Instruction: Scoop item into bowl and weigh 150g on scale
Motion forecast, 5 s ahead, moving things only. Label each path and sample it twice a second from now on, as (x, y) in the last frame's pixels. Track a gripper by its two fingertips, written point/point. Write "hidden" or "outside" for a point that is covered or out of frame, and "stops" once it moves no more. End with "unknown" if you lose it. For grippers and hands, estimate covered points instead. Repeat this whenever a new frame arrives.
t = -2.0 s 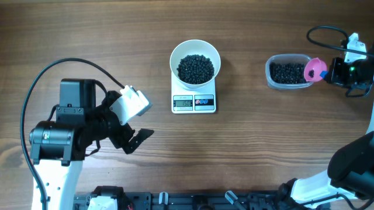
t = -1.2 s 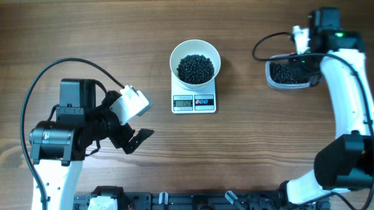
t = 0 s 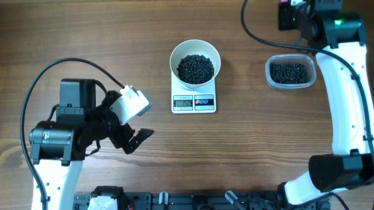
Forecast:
pink scoop with blue handle: (285, 2) hidden hidden (312, 51) (306, 93) (254, 98) (247, 109) (245, 117) (248, 117) (247, 121) (247, 121)
robot's right gripper: (291, 5)/(292, 4) outside outside (313, 69)/(314, 69) (310, 110)/(310, 110) (254, 109)/(255, 109) (248, 118)/(249, 118) (249, 128)/(249, 129) (250, 127)/(256, 137) (249, 123)/(261, 144) (256, 110)/(271, 130)

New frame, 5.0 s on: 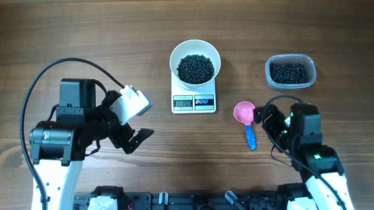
robot's right gripper: (256, 110)/(271, 130) (266, 94)/(281, 112) (265, 95)/(280, 113) (270, 95)/(290, 106) (278, 112)/(312, 111) (290, 115)/(326, 117) (295, 113)/(331, 116) (285, 111)/(323, 109) (279, 107)/(315, 105) (276, 106)/(312, 103) (276, 106)/(313, 102)

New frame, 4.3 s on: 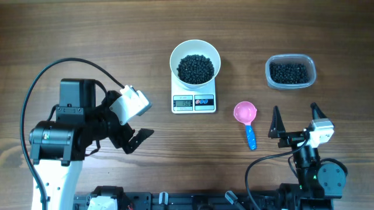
robot's left gripper: (133, 104)/(152, 132) (133, 104)/(152, 132) (133, 104)/(152, 132) (133, 104)/(152, 132) (133, 104)/(152, 132) (133, 104)/(152, 132) (133, 104)/(152, 132) (133, 104)/(152, 132) (133, 104)/(152, 132) (133, 108)/(152, 134) (124, 110)/(151, 131)
robot's right gripper: (276, 107)/(312, 103) (276, 106)/(312, 102) (275, 104)/(311, 100) (267, 108)/(299, 103) stops

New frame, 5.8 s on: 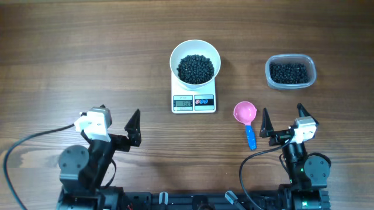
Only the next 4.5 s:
robot's left gripper: (105, 106)/(138, 111) (103, 108)/(134, 109) (101, 111)/(130, 110) stops

